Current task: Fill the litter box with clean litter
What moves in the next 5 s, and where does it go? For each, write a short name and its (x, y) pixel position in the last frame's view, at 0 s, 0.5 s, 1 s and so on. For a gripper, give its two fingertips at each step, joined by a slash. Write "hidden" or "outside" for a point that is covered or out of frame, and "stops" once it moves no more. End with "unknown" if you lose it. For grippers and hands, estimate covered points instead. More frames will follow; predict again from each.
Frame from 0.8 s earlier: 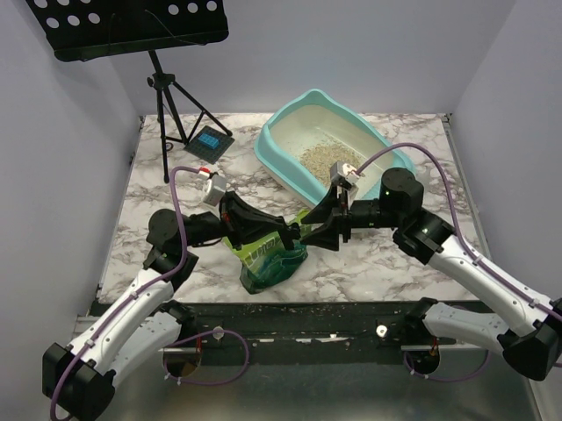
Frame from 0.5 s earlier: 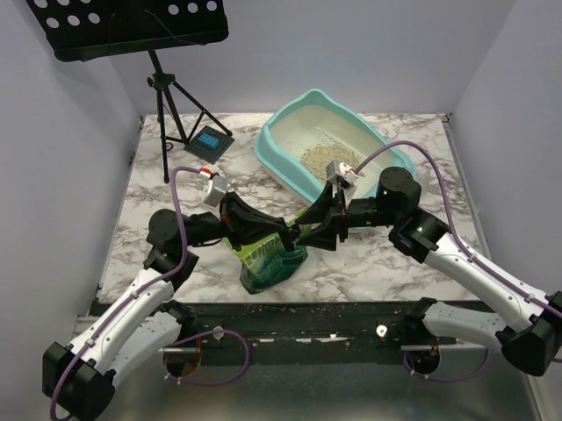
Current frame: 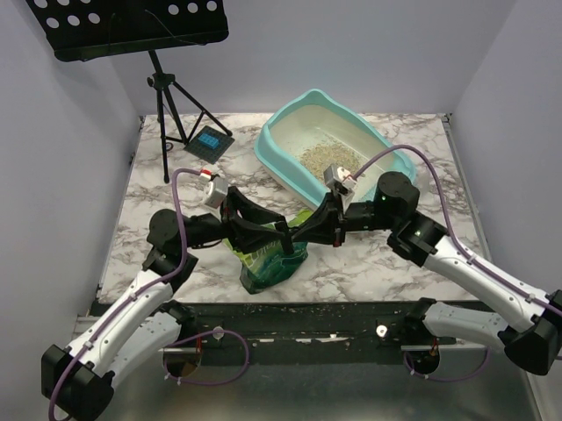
green litter bag: (270, 252) (270, 252) (270, 252) (270, 252) (272, 252) (276, 252) (281, 251) stops
black bag clip: (286, 237) (302, 215) (302, 211) (302, 207) (304, 206) (308, 205) (326, 209) (324, 224) (314, 231) (308, 234) (305, 235)
robot's left gripper: (282, 216)/(284, 231) (266, 209)/(276, 225) (266, 228)/(272, 235) (263, 234)/(269, 241) (266, 239)/(273, 248) (273, 245)/(273, 245) (281, 245)/(281, 245) stops
robot's right gripper: (293, 233)/(293, 233) (310, 216)/(310, 216) (313, 204)/(313, 204) (310, 207)/(310, 207) (310, 206)/(310, 206) (316, 205)/(316, 205) (338, 207)/(338, 207) (332, 226)/(332, 226) (321, 232)/(321, 232) (319, 236)/(319, 236) (316, 239)/(316, 237)

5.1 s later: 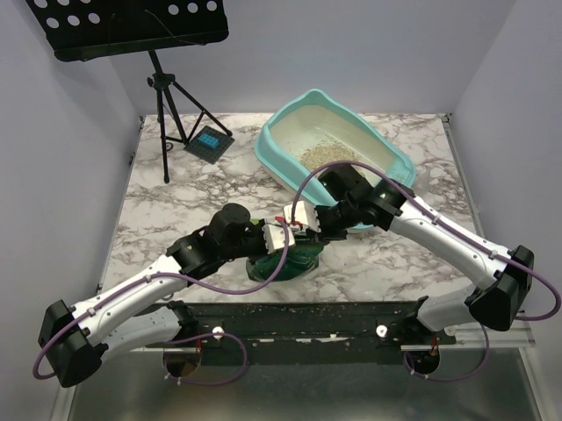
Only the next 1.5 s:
robot's left gripper: (283, 243)/(283, 243) (282, 242)/(282, 242) (286, 229)/(288, 237) (266, 184)/(285, 210)
robot's right gripper: (315, 240)/(314, 236) (315, 254)/(310, 221) (315, 225)/(325, 191) (336, 188)/(368, 171)

